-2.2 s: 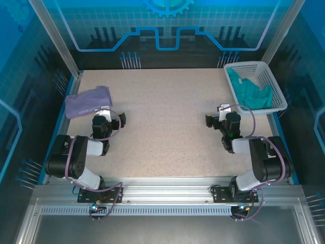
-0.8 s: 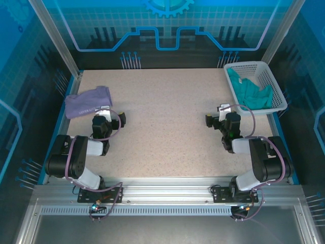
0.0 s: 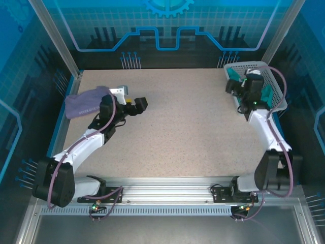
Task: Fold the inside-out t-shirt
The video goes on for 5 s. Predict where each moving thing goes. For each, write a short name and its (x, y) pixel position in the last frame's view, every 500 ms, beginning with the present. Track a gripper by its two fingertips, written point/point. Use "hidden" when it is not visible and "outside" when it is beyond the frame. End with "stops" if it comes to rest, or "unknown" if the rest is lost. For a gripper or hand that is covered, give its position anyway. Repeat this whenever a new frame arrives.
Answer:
teal t-shirt: (250, 92) (250, 92) (249, 92) (249, 82) (231, 72) (189, 84) (173, 113) (170, 115) (158, 126) (160, 132) (160, 132)
robot's left gripper: (131, 100)/(145, 99) (138, 110)/(153, 108) (135, 114)/(150, 112) (127, 118)/(142, 115) (108, 117)/(120, 107) (97, 115)/(105, 102) (88, 112)/(94, 98) (83, 110)/(90, 96) (92, 114)/(100, 100) (130, 142)/(142, 138) (139, 148)/(140, 148)
robot's right gripper: (232, 83)/(251, 88) (242, 88)/(257, 94) (243, 94)/(246, 95) (255, 70)/(255, 71) (235, 62)/(236, 63) (183, 97)/(184, 97) (176, 106)/(177, 106) (173, 106)/(173, 106) (160, 110)/(165, 109) (181, 134)/(192, 132) (184, 134)/(184, 134)

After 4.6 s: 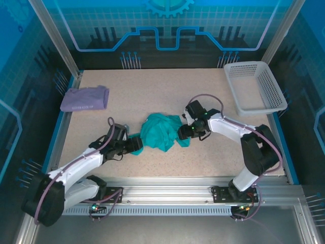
teal t-shirt: (160, 132) (160, 132) (167, 115) (173, 109) (160, 101) (165, 104) (171, 107) (170, 111) (166, 117) stops
robot's left gripper: (130, 147)/(140, 144) (139, 145)/(140, 145) (115, 84)/(115, 84) (102, 82)/(102, 82) (107, 65)/(107, 65) (130, 36)/(130, 36) (100, 54)/(112, 48) (99, 102)/(113, 93) (117, 152)/(130, 146) (119, 156)/(128, 152) (120, 156)/(121, 155)
robot's right gripper: (181, 136)/(192, 134) (186, 127)/(186, 127) (220, 70)/(221, 70) (229, 73)/(229, 73) (229, 63)/(229, 63) (237, 45)/(237, 45) (180, 75)/(181, 75) (141, 140)/(147, 134) (195, 141)/(205, 141) (198, 146)/(205, 147) (200, 142)/(200, 142)

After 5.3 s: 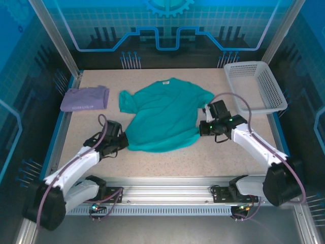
teal t-shirt: (165, 114) (165, 93) (166, 84) (167, 77) (169, 81) (171, 102) (174, 118) stops
robot's left gripper: (125, 142)/(125, 141) (102, 74)/(102, 74) (106, 52)/(106, 52) (98, 22)/(99, 22) (127, 128)/(128, 128) (146, 136)/(156, 137) (187, 138)/(197, 147) (192, 140)/(198, 145) (190, 134)/(190, 134) (183, 117)/(183, 117) (181, 116)/(181, 116)
robot's right gripper: (201, 129)/(202, 129) (231, 70)/(232, 70) (240, 50)/(240, 50) (238, 20)/(238, 20) (218, 101)/(218, 101) (208, 120)/(208, 120) (210, 119)/(210, 119) (212, 119)/(212, 119) (212, 117)/(222, 117) (179, 152)/(185, 145) (176, 139)/(182, 135)

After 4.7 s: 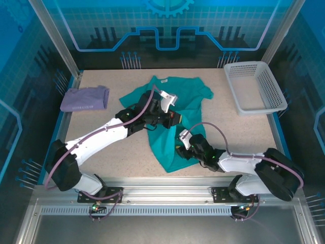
teal t-shirt: (172, 117) (174, 119) (174, 119) (176, 119) (168, 119) (166, 117) (162, 119) (158, 121) (158, 123) (163, 125) (165, 125)
robot's left gripper: (181, 118)/(181, 118) (181, 115)/(181, 116) (181, 115)/(181, 115) (182, 111)/(182, 112) (179, 96)/(179, 96) (166, 81)/(167, 81) (131, 80)/(132, 80) (137, 86)/(137, 86) (124, 101)/(125, 101) (145, 115)/(154, 114) (160, 116)/(160, 116)
robot's right gripper: (177, 146)/(184, 141) (175, 134)/(181, 131) (171, 130)/(177, 125) (169, 119)/(178, 114) (169, 121)/(181, 115) (174, 124)/(178, 122) (172, 118)/(173, 118) (161, 114)/(161, 114) (170, 103)/(170, 103) (167, 106)/(167, 106) (167, 107)/(168, 106)

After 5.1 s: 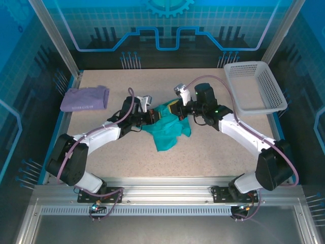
teal t-shirt: (166, 125) (154, 120) (154, 121) (154, 122) (156, 124) (158, 119) (159, 115) (160, 123) (160, 124) (160, 125) (159, 120)
robot's left gripper: (159, 115)/(160, 115) (145, 117)/(145, 117) (146, 116)/(147, 116) (141, 117)/(141, 117) (136, 122)/(144, 120) (150, 117)/(151, 117) (137, 103)/(137, 103) (133, 115)/(138, 113) (141, 118)/(149, 119) (148, 115)/(150, 115) (131, 83)/(131, 83)
robot's right gripper: (169, 106)/(169, 106) (173, 101)/(173, 101) (157, 115)/(164, 109) (165, 112)/(165, 112) (167, 118)/(167, 118) (168, 118)/(168, 117) (175, 115)/(176, 115) (178, 127)/(178, 127) (175, 131)/(176, 131) (175, 131)/(175, 131) (184, 119)/(184, 119)

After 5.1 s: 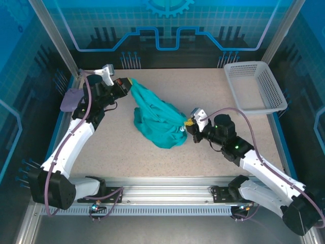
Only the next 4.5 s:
teal t-shirt: (158, 118) (164, 114) (184, 99) (171, 109) (186, 90) (172, 97) (186, 90) (182, 100) (177, 109) (174, 117)
robot's left gripper: (130, 80)/(130, 80) (138, 81)/(138, 81) (130, 74)/(130, 74) (130, 95)/(130, 95) (139, 75)/(139, 75) (144, 73)/(144, 73) (134, 92)/(134, 92) (129, 118)/(129, 117) (124, 124)/(137, 124) (143, 115)/(149, 116)
robot's right gripper: (185, 122)/(185, 122) (187, 98)/(187, 98) (197, 67)/(198, 67) (181, 90)/(182, 90) (214, 55)/(214, 55) (209, 63)/(209, 63) (187, 66)/(187, 66) (177, 106)/(177, 106) (167, 100)/(167, 100) (166, 99)/(166, 99)

